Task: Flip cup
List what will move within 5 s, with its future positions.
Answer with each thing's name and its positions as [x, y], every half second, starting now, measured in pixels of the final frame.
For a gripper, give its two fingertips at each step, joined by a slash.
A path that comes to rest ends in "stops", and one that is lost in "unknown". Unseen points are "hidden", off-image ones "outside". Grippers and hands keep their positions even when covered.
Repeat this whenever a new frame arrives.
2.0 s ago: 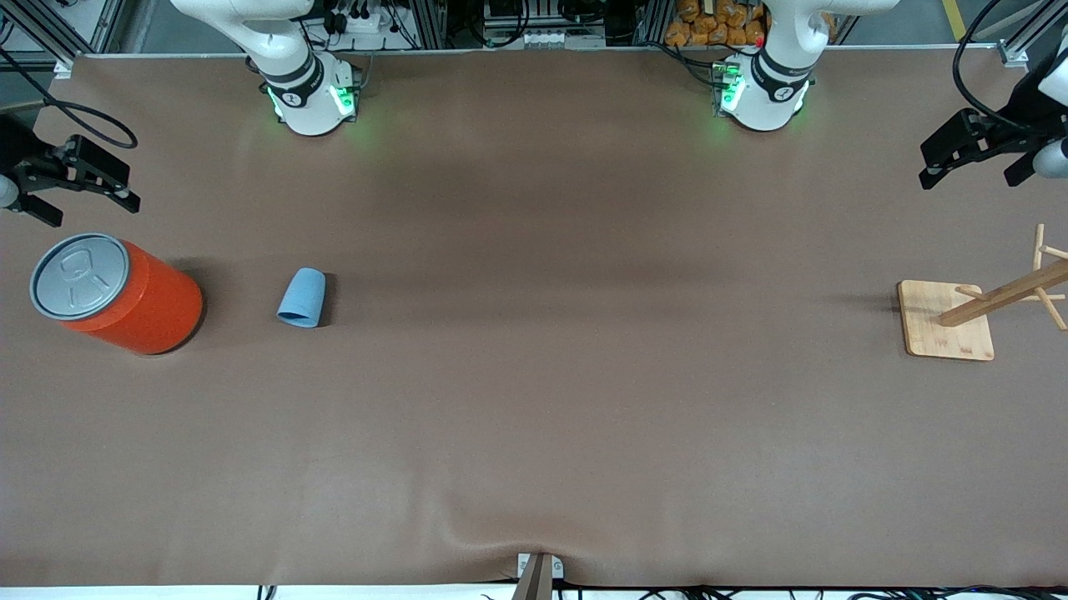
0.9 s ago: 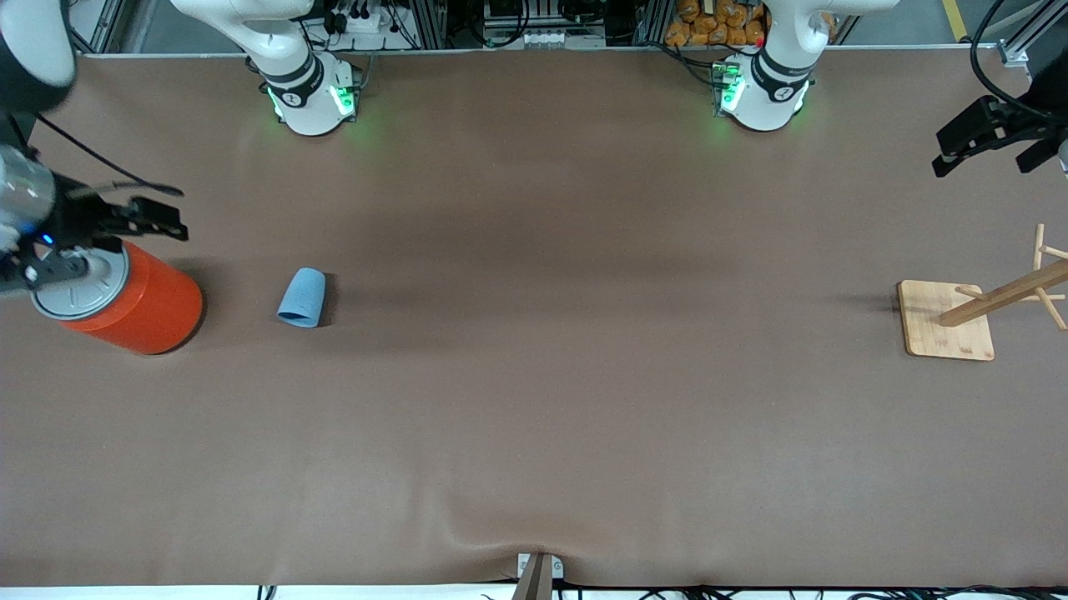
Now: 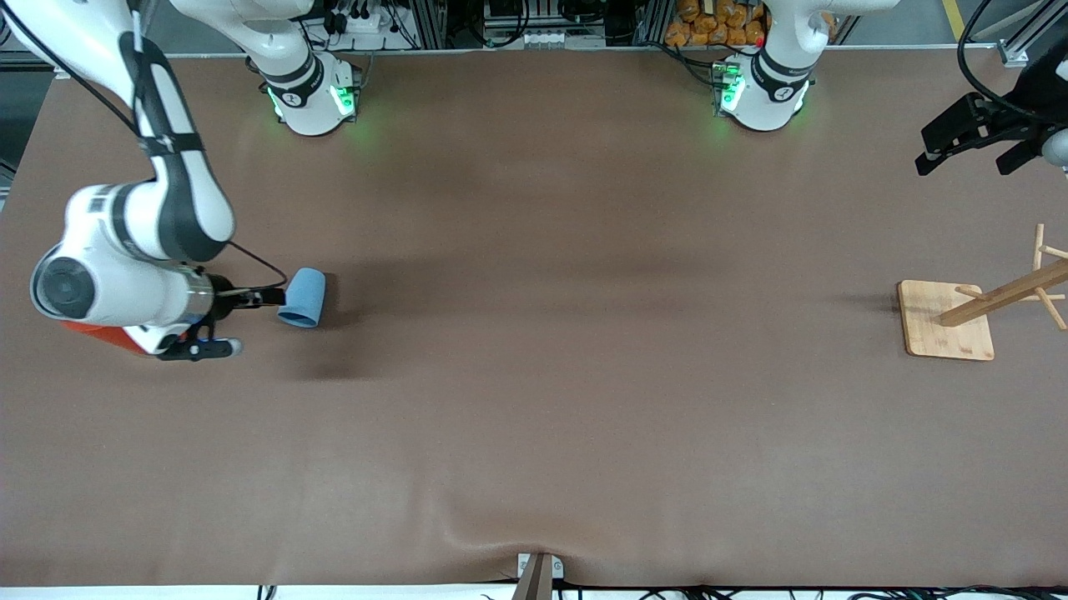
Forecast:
blue cup: [302, 298] [302, 298] [305, 299] [308, 300] [400, 303] [527, 307] [549, 290] [553, 288] [552, 294] stops
robot's left gripper: [922, 170]/[996, 169] [922, 170]/[997, 168] [921, 167]/[995, 165] [922, 167]/[996, 165] [924, 167]/[998, 165] [925, 167]/[999, 165] [923, 167]/[997, 165] [885, 183]/[951, 183] [827, 206]/[882, 207] [777, 253]/[819, 255] [704, 288]/[737, 295]
robot's right gripper: [236, 303]/[281, 299] [279, 296]/[321, 292] [277, 296]/[317, 294] [285, 297]/[319, 295] [355, 311]/[392, 292] [501, 319]/[521, 286] [547, 302]/[555, 271] [548, 301]/[555, 271] [546, 308]/[553, 272] stops

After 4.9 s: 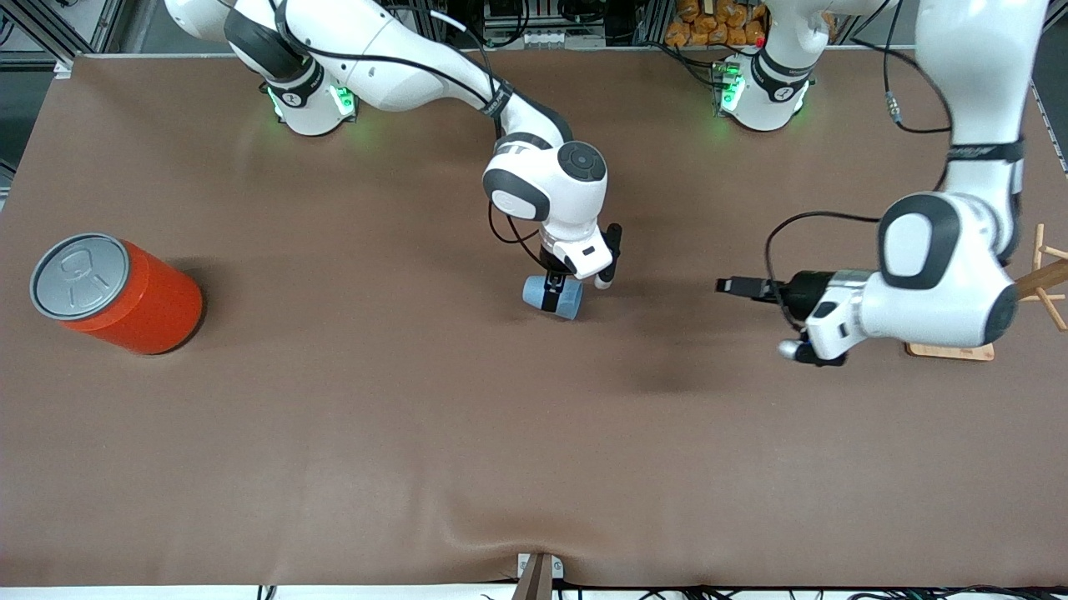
blue cup: [552, 297] [552, 297] [552, 297] [552, 296] [551, 295] [597, 308] [672, 329] [747, 351] [770, 356] stops
robot's left gripper: [716, 286]/[750, 292] [617, 291]/[640, 297] [575, 293]/[594, 299] [562, 293]/[580, 298] [556, 293]/[560, 294] [556, 303]/[558, 303] [649, 336]/[651, 336] [744, 350]/[747, 350] [755, 358]/[758, 358] [753, 363]/[777, 361] [790, 356]/[851, 350]
robot's right gripper: [547, 310]/[556, 273] [492, 322]/[518, 281] [302, 345]/[359, 309] [159, 323]/[231, 302] [83, 258]/[149, 265] [79, 243]/[144, 249] [71, 237]/[140, 239] [60, 231]/[131, 231] [62, 228]/[133, 227] stops

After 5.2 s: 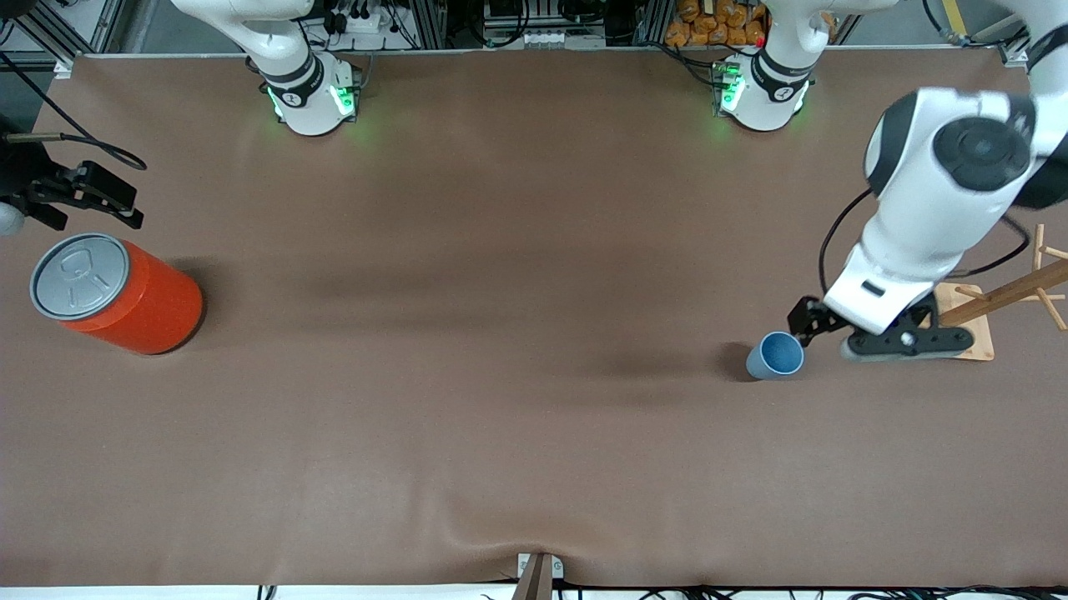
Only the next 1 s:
robot's left gripper: [806, 340]/[872, 336] [842, 274]/[916, 276] [869, 221]/[944, 224]

